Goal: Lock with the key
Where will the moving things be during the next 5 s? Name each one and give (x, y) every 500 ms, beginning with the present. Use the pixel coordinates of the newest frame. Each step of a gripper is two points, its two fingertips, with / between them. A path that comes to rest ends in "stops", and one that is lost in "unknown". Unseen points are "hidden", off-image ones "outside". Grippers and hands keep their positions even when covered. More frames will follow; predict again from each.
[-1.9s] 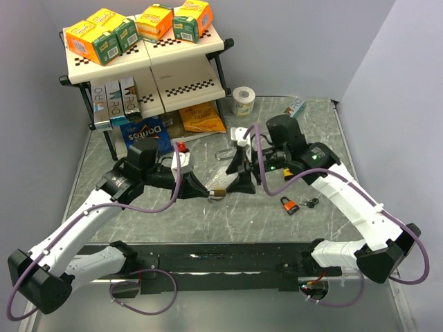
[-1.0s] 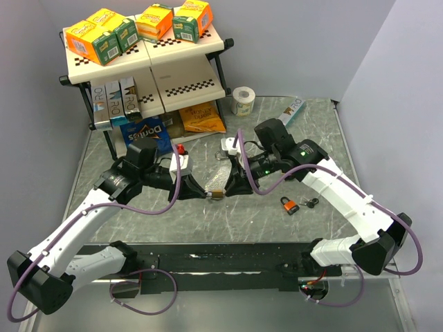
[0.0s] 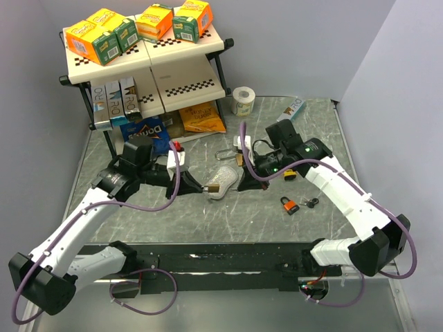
small brass padlock: (212, 188) (185, 177) (166, 176) (164, 178) (167, 180) (177, 186) (188, 184) (191, 169) (193, 152) (189, 148) (186, 148)
small silver key: (234, 190) (209, 181) (189, 173) stops
robot's left gripper: (202, 189)/(202, 190) (178, 177)/(178, 177) (157, 181)/(157, 181) (157, 182)/(157, 182) (157, 182)/(157, 182) (165, 185)/(165, 185) (181, 185)/(181, 185) (182, 165)/(184, 183) (176, 153)/(187, 151) (180, 150)/(188, 139) (184, 148)/(190, 139)
robot's right gripper: (238, 189)/(238, 189) (216, 176)/(216, 176) (187, 169)/(187, 169) (188, 171)/(188, 171) (187, 171)/(191, 168) (193, 174)/(197, 157) (191, 194)/(189, 175) (192, 180)/(192, 179) (194, 159)/(195, 157) (187, 151)/(188, 149) (183, 153)/(185, 152)

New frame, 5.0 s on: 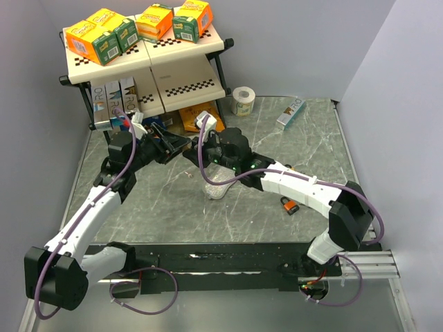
small brass padlock: (186, 148) (186, 147) hidden (172, 182) (173, 179) (174, 176) (174, 176) hidden hidden hidden hidden
robot's left gripper: (184, 148)/(190, 139) (185, 146)/(189, 142) (173, 168)/(181, 167) (169, 182)/(177, 181) (171, 179)/(179, 179) (168, 177)/(183, 176) (165, 158)/(185, 161) (176, 165)/(190, 179) (179, 169)/(192, 182) stops
robot's right gripper: (183, 153)/(185, 152) (183, 153)/(185, 151) (209, 172)/(223, 157) (217, 174)/(231, 159) (221, 178)/(235, 164) (222, 176)/(237, 163) (237, 157)/(252, 143) (244, 161)/(246, 143) (246, 167)/(243, 149) (242, 171)/(238, 155) (243, 171)/(240, 158)

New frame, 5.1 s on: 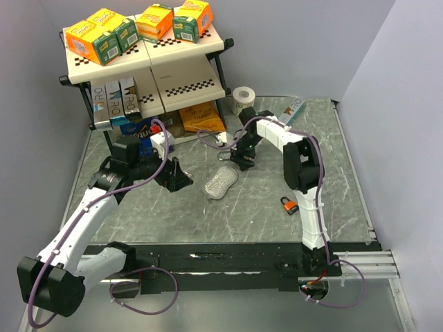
long-shackle brass padlock: (235, 158) (235, 160) (240, 164) (244, 152) (222, 165) (216, 178) (216, 180) (217, 181) (218, 180) (220, 177) (222, 174)
robot's left gripper: (179, 169)/(192, 181) (174, 160)/(191, 169) (172, 151)/(188, 160) (168, 144)/(180, 154) (186, 161)/(193, 184) (196, 168)/(200, 186) (202, 175)/(204, 185) (204, 178)/(205, 184) (205, 182)/(205, 183) (206, 183)/(206, 184) (209, 179)/(209, 180)
robot's right gripper: (242, 171)/(241, 159) (242, 172)/(241, 161) (248, 174)/(248, 163) (251, 163)/(252, 151) (236, 176)/(234, 161) (232, 192)/(228, 176) (230, 195)/(226, 179) (230, 195)/(226, 179) (231, 194)/(227, 178) (237, 181)/(237, 156) (244, 187)/(246, 160)

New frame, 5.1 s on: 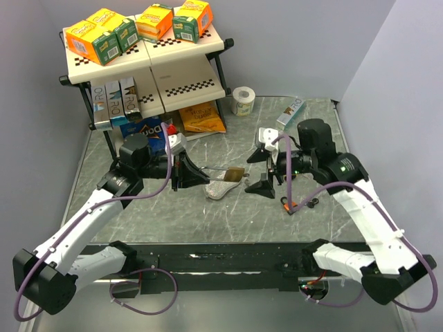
long-shackle brass padlock: (223, 174) (224, 173) (223, 168) (223, 169) (222, 170) (224, 173) (227, 177) (220, 180) (218, 186) (216, 183) (210, 165)
silver key with ring: (246, 178) (250, 176) (251, 170) hidden hidden hidden hidden (241, 185) (240, 191) (237, 193) hidden
robot's left gripper: (209, 179)/(209, 180) (210, 178)/(210, 179) (210, 175)/(210, 175) (211, 175)/(210, 176) (210, 176)/(210, 177) (216, 180)/(216, 180) (221, 185)/(220, 186) (211, 184)/(211, 185) (208, 191)/(208, 191) (208, 183)/(208, 185) (186, 143)/(199, 148)
robot's right gripper: (245, 189)/(247, 162) (241, 191)/(241, 165) (234, 187)/(234, 167) (232, 180)/(231, 175) (230, 182)/(230, 178) (229, 183)/(228, 179) (229, 190)/(228, 185) (234, 193)/(232, 175) (235, 199)/(232, 180) (226, 186)/(226, 185) (221, 164)/(222, 162)

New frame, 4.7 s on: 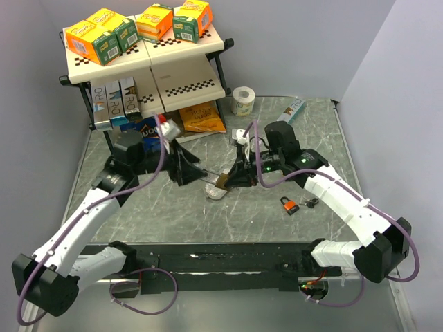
long-shackle brass padlock: (214, 178) (208, 158) (204, 145) (200, 145) (196, 148) (193, 153) (192, 156) (191, 154) (190, 153) (186, 147) (177, 143)
robot's left gripper: (199, 160)/(207, 173) (183, 142)/(195, 140) (183, 138)/(192, 129) (195, 147)/(205, 137) (197, 143)/(203, 137) (191, 148)/(198, 143) (190, 150)/(196, 146) (188, 149)/(194, 144) (189, 149)/(194, 143) (185, 145)/(191, 139) (168, 130)/(174, 122)
robot's right gripper: (224, 183)/(224, 181) (218, 154)/(220, 152) (211, 154)/(213, 152) (204, 154)/(207, 152) (202, 155)/(204, 153) (198, 164)/(207, 151) (205, 172)/(207, 167) (204, 171)/(206, 166) (203, 169)/(203, 168) (203, 164)/(203, 164) (204, 177)/(204, 177)

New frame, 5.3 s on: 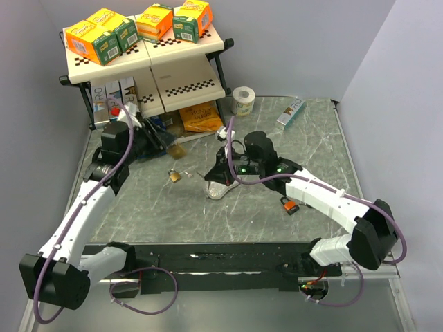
long-shackle brass padlock: (171, 144) (160, 180) (163, 189) (167, 198) (169, 201) stops
silver key with ring: (202, 176) (194, 195) (192, 198) (190, 201) stops
robot's left gripper: (167, 141)/(176, 136) (157, 173)/(168, 175) (160, 190)/(170, 193) (165, 197)/(175, 197) (167, 197)/(177, 197) (166, 198)/(177, 198) (166, 199)/(177, 199) (163, 199)/(180, 199) (158, 185)/(180, 185) (163, 152)/(185, 153) (183, 151)/(204, 156)
robot's right gripper: (205, 177)/(205, 177) (193, 192)/(193, 192) (188, 197)/(188, 197) (189, 197)/(189, 197) (187, 197)/(192, 196) (185, 198)/(194, 195) (184, 196)/(196, 193) (183, 197)/(195, 192) (185, 192)/(198, 182) (228, 148)/(244, 139) (271, 158)/(291, 153)

